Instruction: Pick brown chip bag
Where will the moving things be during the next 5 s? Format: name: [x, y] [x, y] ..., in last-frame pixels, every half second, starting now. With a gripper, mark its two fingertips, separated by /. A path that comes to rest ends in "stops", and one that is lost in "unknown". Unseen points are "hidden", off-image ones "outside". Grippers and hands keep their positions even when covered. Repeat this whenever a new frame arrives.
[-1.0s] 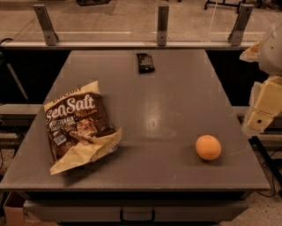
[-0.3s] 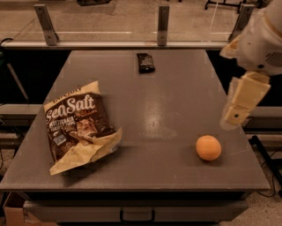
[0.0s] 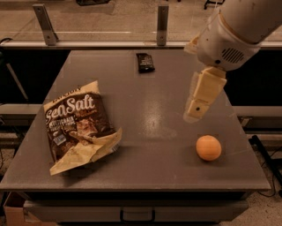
brown chip bag: [79, 128] [79, 128] [79, 128] [79, 128] [79, 128] [79, 128] [79, 128] [79, 128] [79, 128] [84, 101] [88, 75]
robot gripper: [189, 120]/[185, 49] [147, 117]/[144, 51] [123, 117]/[124, 51] [104, 120]/[109, 57] [83, 126]/[94, 69] [78, 129]/[91, 78] [76, 127]/[86, 94] [79, 121]/[84, 108] [82, 117]/[84, 111] [84, 90]/[86, 84] [86, 63]/[88, 57]

